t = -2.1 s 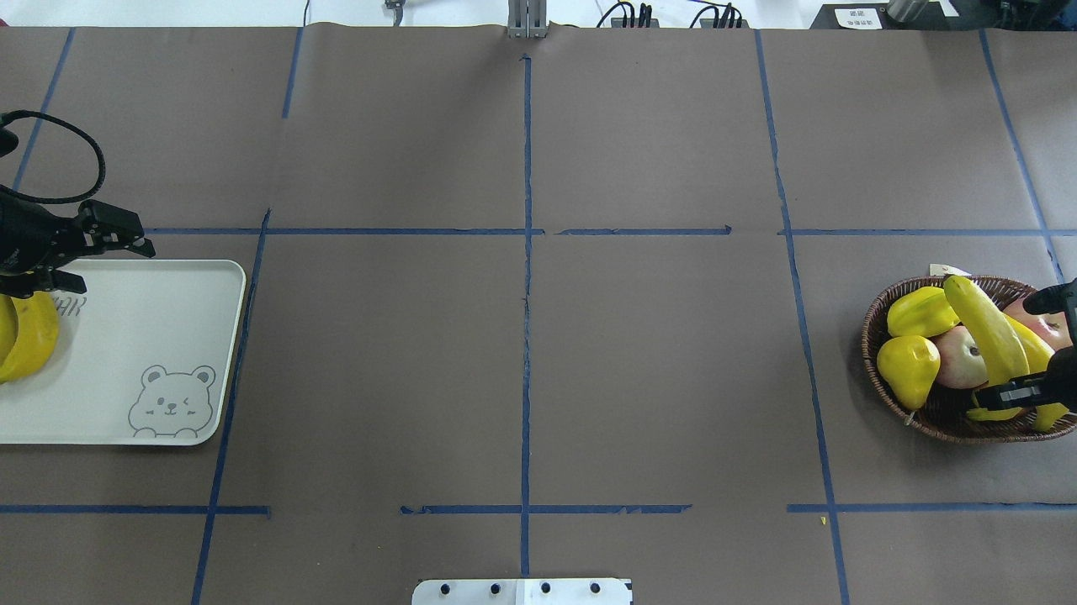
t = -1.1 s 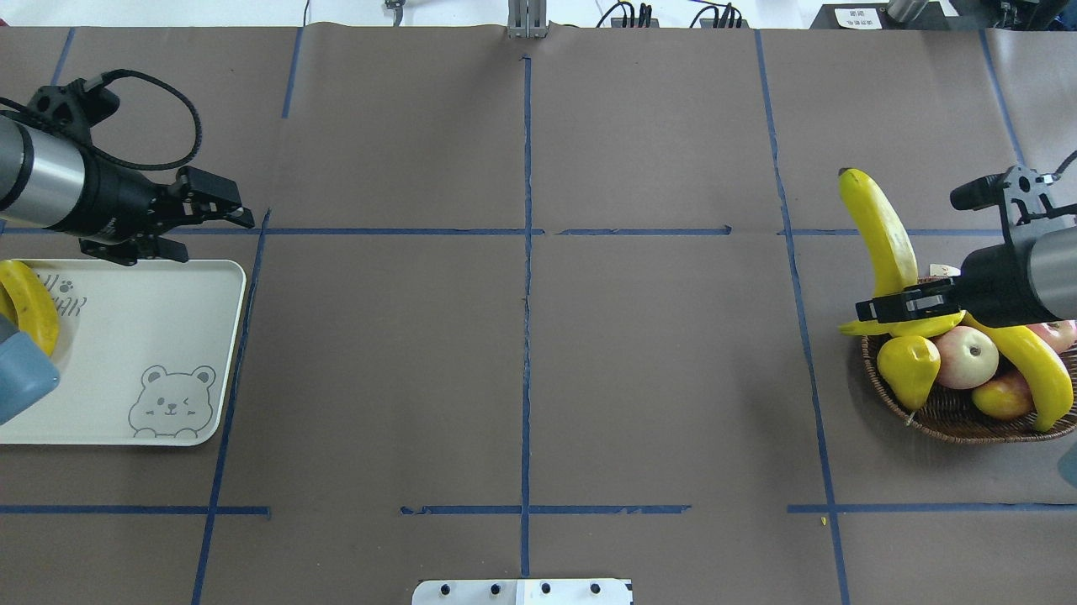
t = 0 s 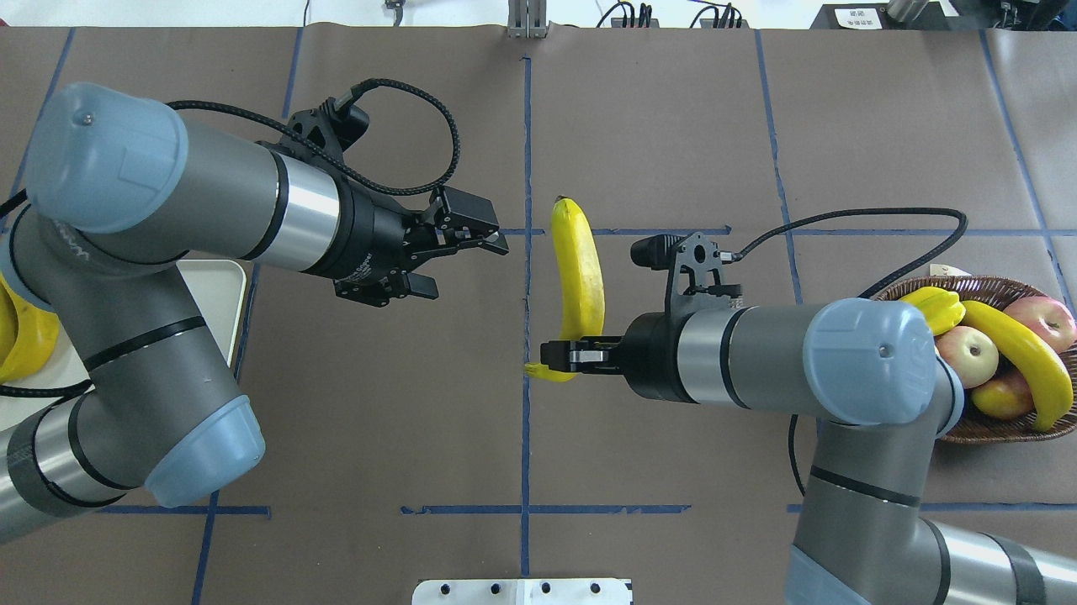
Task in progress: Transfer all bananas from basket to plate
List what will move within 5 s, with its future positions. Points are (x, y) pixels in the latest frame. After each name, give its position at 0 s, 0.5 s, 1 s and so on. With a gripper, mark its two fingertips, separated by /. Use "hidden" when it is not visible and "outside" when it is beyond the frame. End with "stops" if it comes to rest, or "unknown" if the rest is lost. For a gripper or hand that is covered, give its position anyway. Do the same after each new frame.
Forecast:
slender yellow banana: (577, 289) (556, 301) (524, 321) (509, 332) (511, 333) (512, 334) (500, 339) (434, 331) (322, 327) (196, 331) (84, 326)
robot's left gripper: (435, 288)/(500, 248) (462, 284)/(527, 242) (468, 293)/(533, 254) (477, 305)/(537, 270) (506, 296)/(534, 279) (506, 295)/(530, 282) (498, 295)/(521, 281) (435, 289)/(457, 275) (320, 283)/(342, 270) (177, 289)/(202, 279) (69, 285)/(94, 273)
robot's right gripper: (546, 352)/(571, 351) (503, 377)/(529, 375) (477, 392)/(505, 390) (471, 392)/(499, 391) (471, 392)/(499, 391) (456, 389)/(504, 390) (456, 375)/(529, 378) (542, 335)/(609, 344) (651, 308)/(712, 317) (744, 299)/(808, 294) (816, 294)/(880, 278)

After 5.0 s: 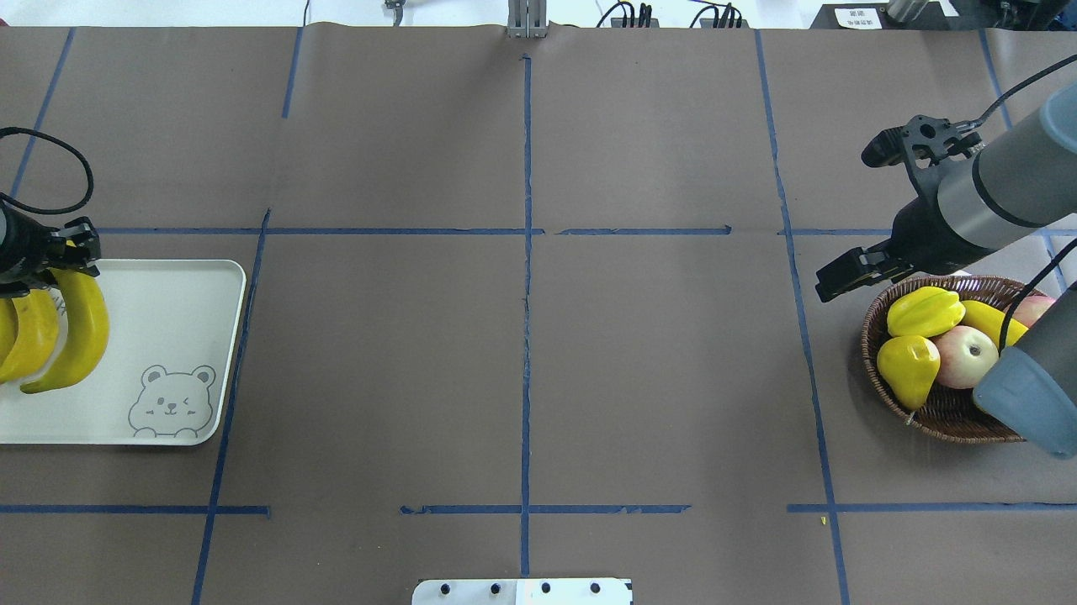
thick yellow banana: (1030, 356) (1030, 356) (1030, 356) (1030, 356) (1030, 356) (1030, 356) (1030, 356) (1030, 356) (1030, 356) (1029, 356) (1038, 331)
robot's left gripper: (68, 284)/(94, 273) (54, 284)/(74, 269) (50, 293)/(69, 278) (11, 278)/(57, 234) (53, 250)/(106, 209) (140, 262)/(193, 230) (146, 267)/(199, 236) stops
robot's right gripper: (816, 295)/(880, 278) (846, 302)/(909, 281) (849, 302)/(911, 281) (863, 298)/(926, 277) (943, 323)/(1005, 296) (1017, 362)/(1075, 331) (1041, 375)/outside (1030, 385)/outside (1019, 391)/(1066, 365) (1016, 395)/(1046, 377) (1020, 389)/(1043, 375)

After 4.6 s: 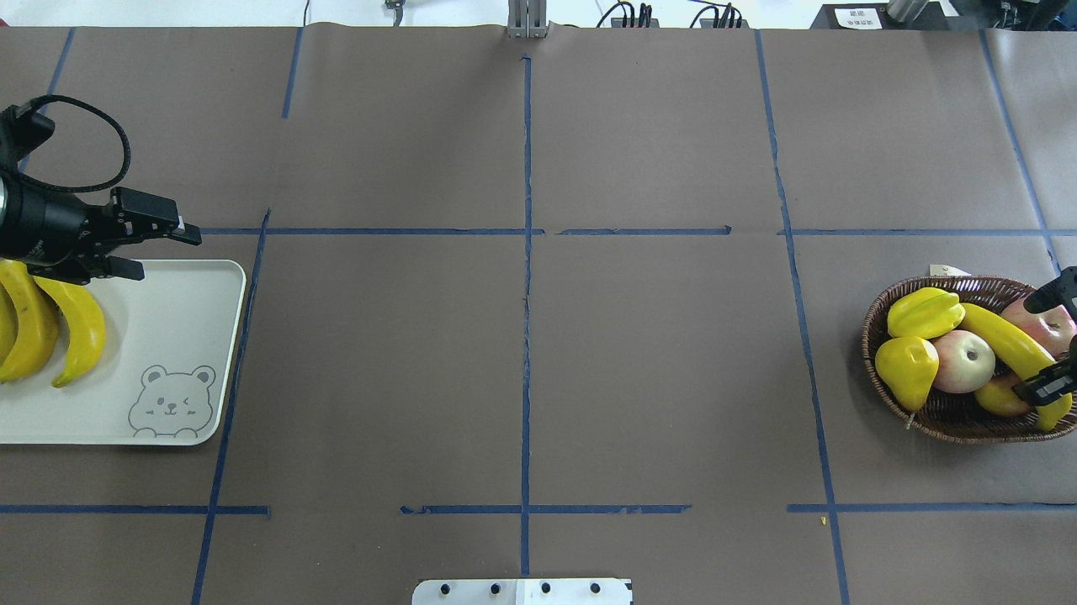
thick yellow banana: (1026, 356) (1041, 325) (1043, 293) (997, 266) (911, 259) (762, 273) (600, 305) (519, 318) (499, 323) (480, 328) (476, 329)
robot's left gripper: (144, 270)/(198, 238) (146, 273)/(200, 241) (156, 275)/(210, 245) (204, 271)/(257, 243) (266, 264)/(319, 228) (321, 259)/(373, 218) (371, 262)/(424, 214) (413, 279)/(471, 231) (440, 292)/(498, 246) (449, 300)/(502, 260) (462, 298)/(501, 269)
robot's right gripper: (1017, 394)/(1043, 378) (1024, 384)/(1048, 370) (1050, 337)/(1075, 324) (998, 312)/(1021, 300) (877, 290)/(898, 287) (735, 295)/(754, 298) (575, 338)/(597, 341) (484, 353)/(512, 356) (443, 363)/(472, 365) stops

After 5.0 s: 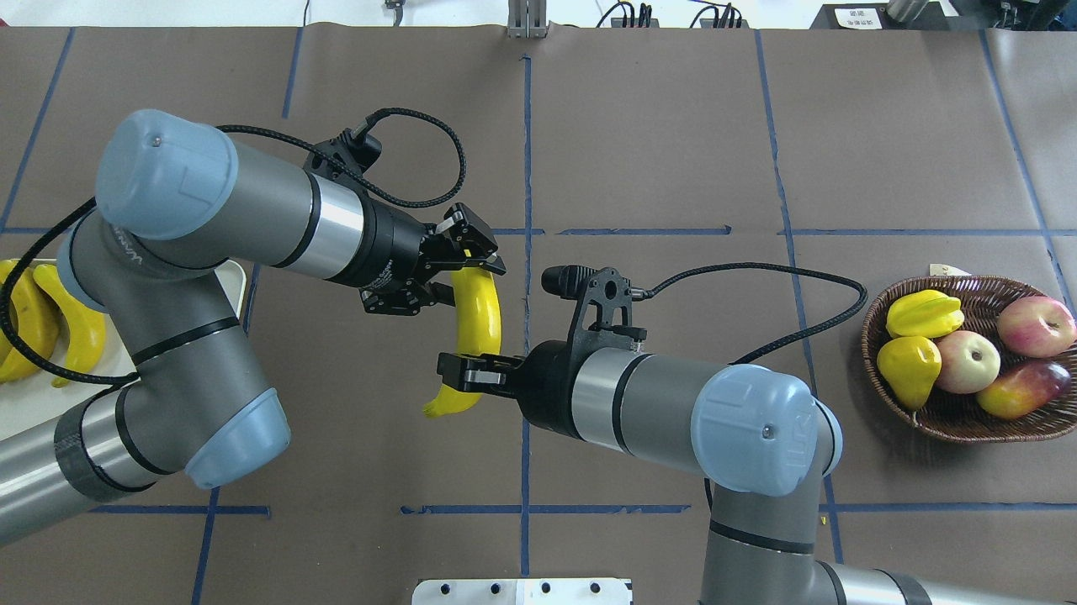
thick yellow banana: (476, 329) (475, 330) (469, 330) (418, 319) (318, 314) (189, 327) (107, 325) (118, 311) (113, 309) (128, 301) (128, 301)
robot's left gripper: (462, 298)/(501, 269) (468, 300)/(502, 274) (466, 293)/(488, 277) (412, 285)/(433, 268) (320, 271)/(342, 255) (166, 291)/(193, 279) (86, 285)/(111, 269) (93, 275)/(112, 257) (84, 271)/(100, 253) (70, 280)/(105, 245) outside/(46, 259)
robot's right gripper: (439, 363)/(468, 365) (439, 363)/(468, 365) (428, 360)/(486, 364) (490, 333)/(560, 340) (645, 292)/(711, 293) (805, 292)/(866, 274) (943, 298)/(997, 268) (969, 301)/(1022, 270) (970, 301)/(1022, 269) (972, 302)/(1024, 270) (1008, 304)/(1062, 273)

